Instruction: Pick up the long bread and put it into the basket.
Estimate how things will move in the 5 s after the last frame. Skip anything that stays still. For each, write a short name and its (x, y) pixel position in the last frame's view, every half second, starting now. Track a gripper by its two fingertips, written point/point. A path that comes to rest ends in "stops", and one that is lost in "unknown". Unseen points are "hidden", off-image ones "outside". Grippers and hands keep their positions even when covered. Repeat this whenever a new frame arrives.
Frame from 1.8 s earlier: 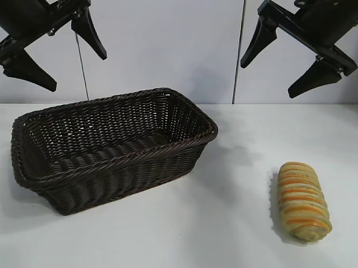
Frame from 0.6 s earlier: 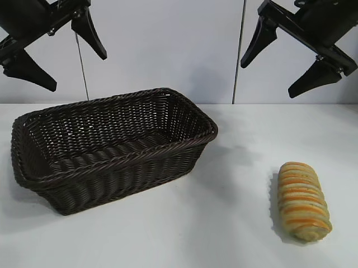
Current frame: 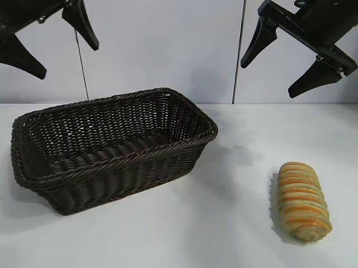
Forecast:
dark wicker basket: (112, 150) (112, 150) (112, 150) (112, 150) (114, 149) (119, 110) (138, 126) (151, 144) (149, 146) stops
left gripper: (44, 77)/(97, 49) (12, 109)/(57, 93) (0, 148)/(53, 137) (16, 166)/(47, 160) (27, 158)/(40, 155) (33, 102)/(46, 98) (56, 119)/(69, 116) (65, 137)/(91, 130) (37, 123)/(91, 112) (25, 79)/(79, 73) outside

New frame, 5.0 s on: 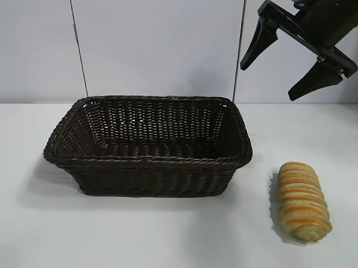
right gripper: (242, 69)/(290, 98) (242, 70)/(290, 99) (242, 70)/(290, 99) (242, 70)/(290, 99) (242, 70)/(290, 99) (243, 71)/(291, 100) (243, 72)/(291, 100) (257, 62)/(309, 88) (300, 65)/(341, 86) (317, 110)/(357, 127) (296, 157)/(349, 171)

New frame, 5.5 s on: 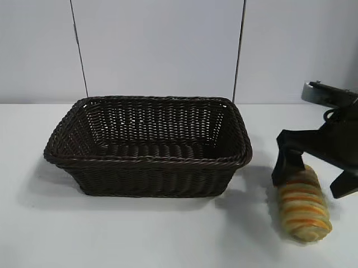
long striped bread: (303, 202) (295, 203) (311, 111) (292, 58) (248, 87) (203, 116) (158, 145) stops
right gripper: (276, 184)/(335, 196) (276, 187)/(303, 194) (292, 95)/(313, 101) (276, 44)/(297, 48) (235, 77)/(249, 84) (194, 111)/(201, 120) (153, 144)/(154, 155) (142, 84)/(181, 66) (211, 22)/(261, 17) (316, 16)/(354, 17) outside

